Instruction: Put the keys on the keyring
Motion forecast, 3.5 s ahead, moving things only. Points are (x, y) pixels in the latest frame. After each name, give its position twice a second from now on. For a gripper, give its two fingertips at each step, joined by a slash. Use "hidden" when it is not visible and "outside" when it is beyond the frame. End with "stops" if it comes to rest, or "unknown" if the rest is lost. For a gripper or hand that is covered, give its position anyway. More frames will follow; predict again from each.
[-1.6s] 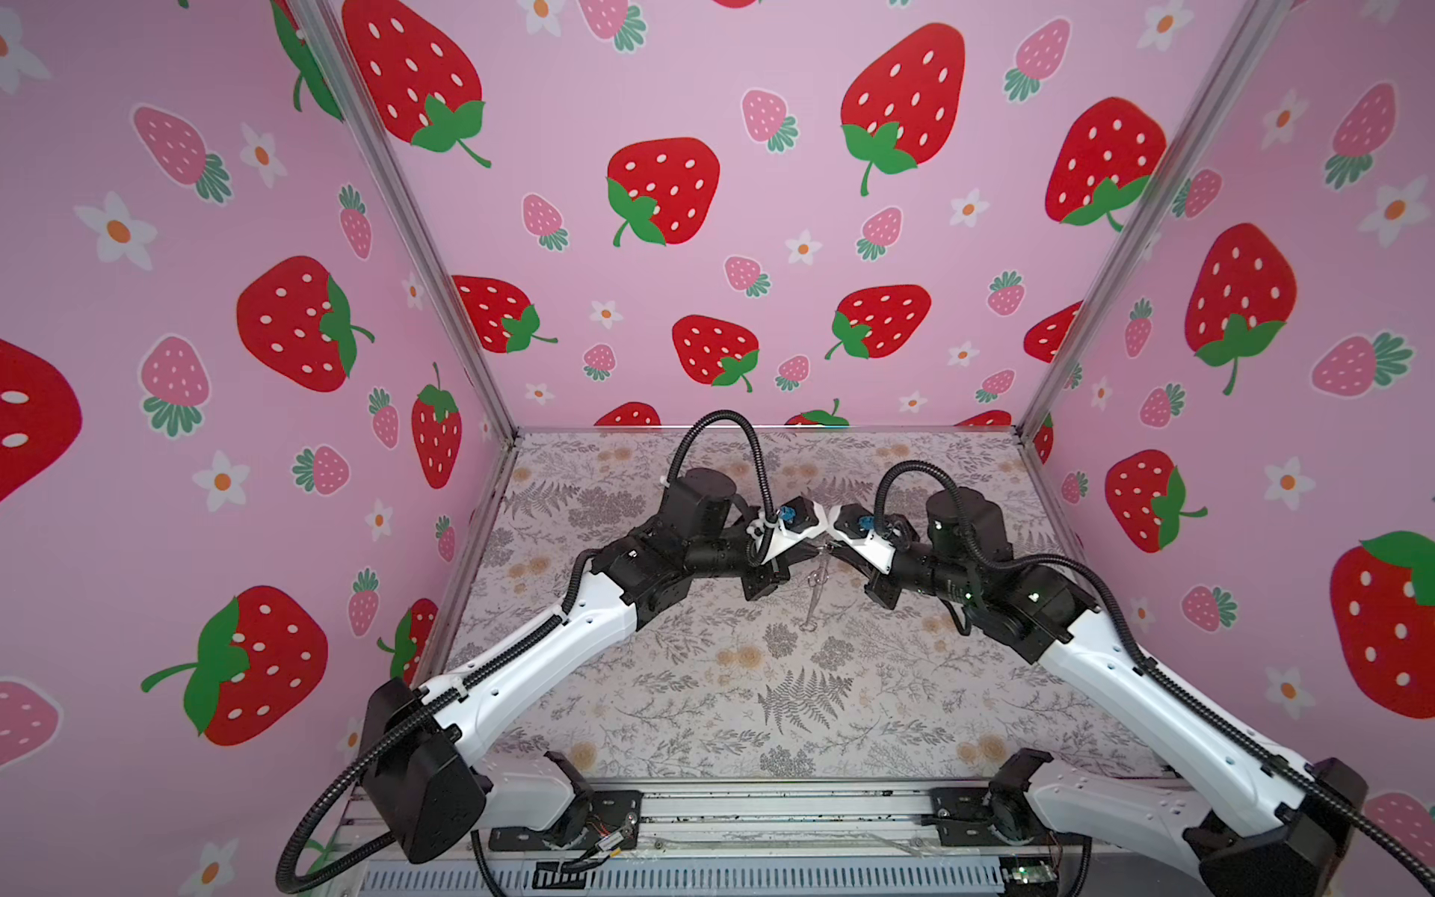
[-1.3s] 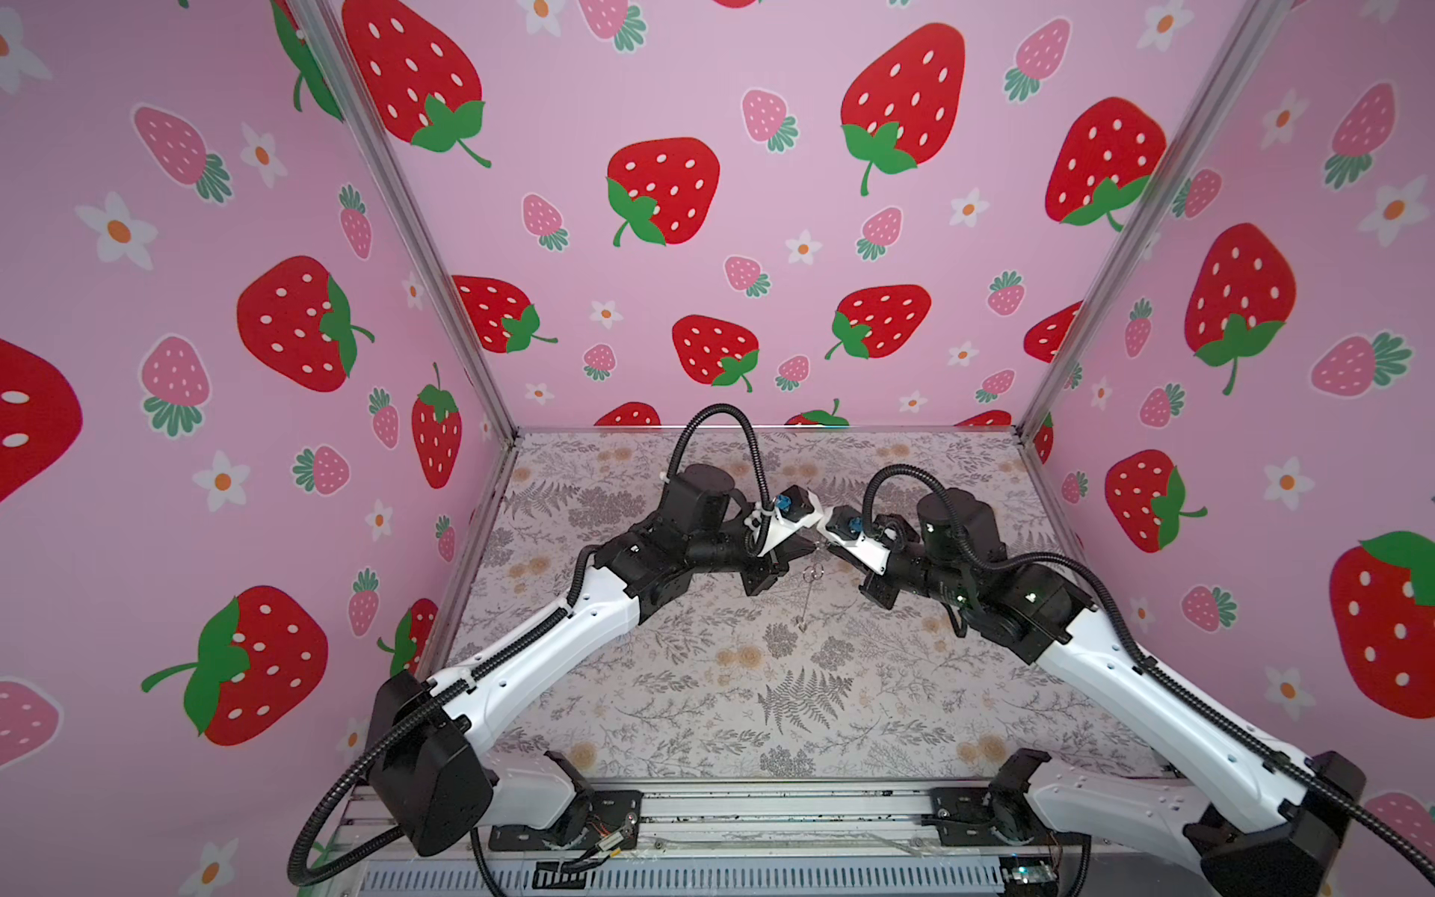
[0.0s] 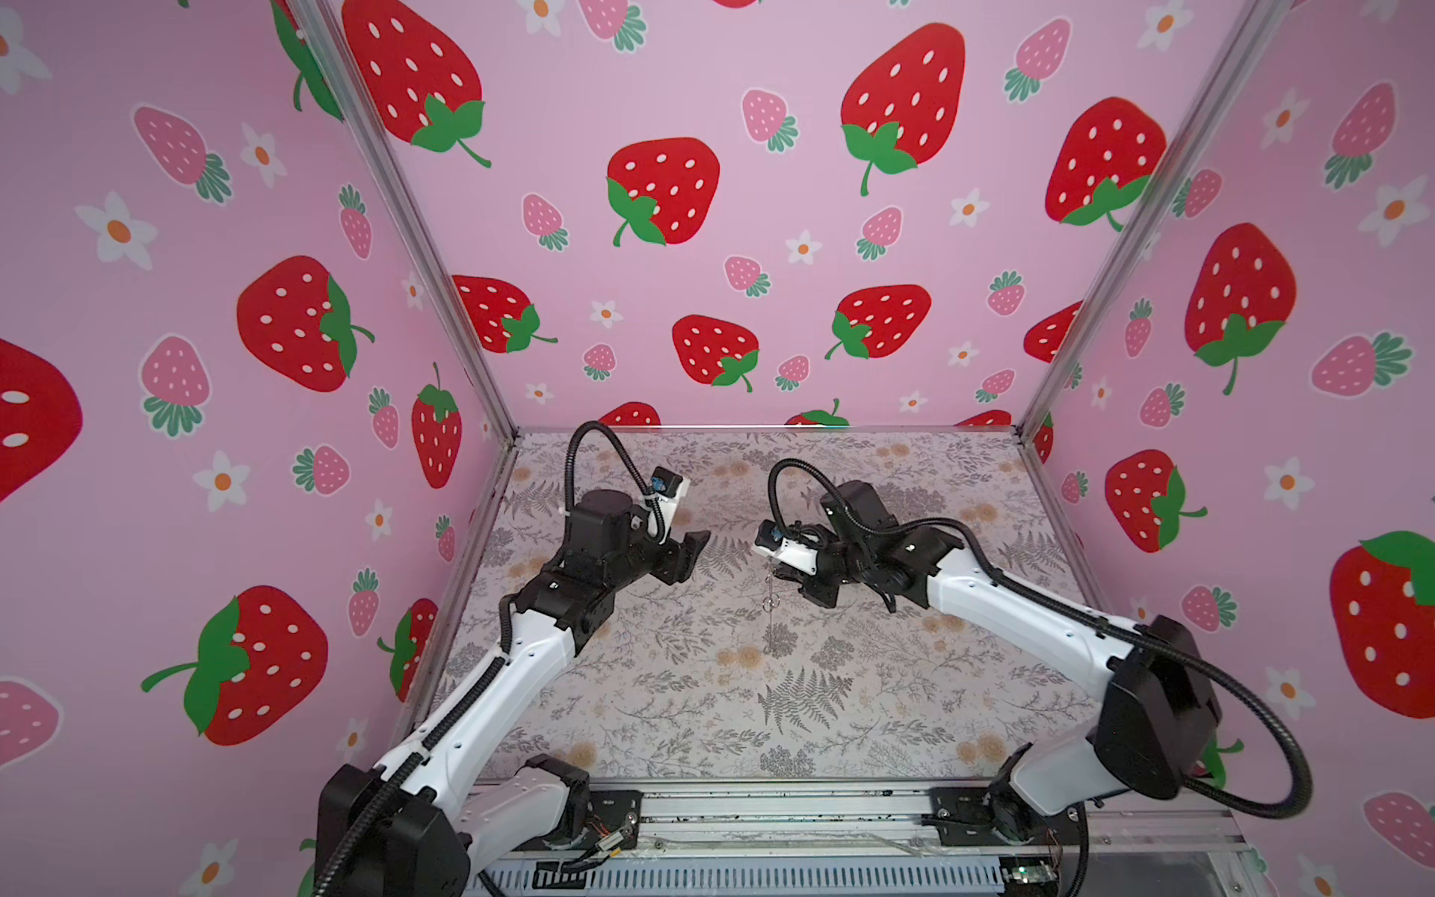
metal keyring plate with blue key: (756, 583) (713, 585) (758, 590) (765, 592) stops
robot's left gripper: (675, 515)/(708, 535) (642, 527)/(678, 532) (643, 542)/(678, 542) (645, 538)/(679, 538) (644, 536)/(678, 536) (625, 533)/(669, 536) (569, 582)/(616, 579) (574, 554)/(622, 552)
robot's right gripper: (777, 573)/(778, 571) (749, 577)/(749, 575) (802, 587)/(803, 586) (813, 597)/(814, 595) (824, 621)/(826, 615) (830, 632)/(852, 594) (919, 592)/(971, 578) (926, 555)/(979, 546)

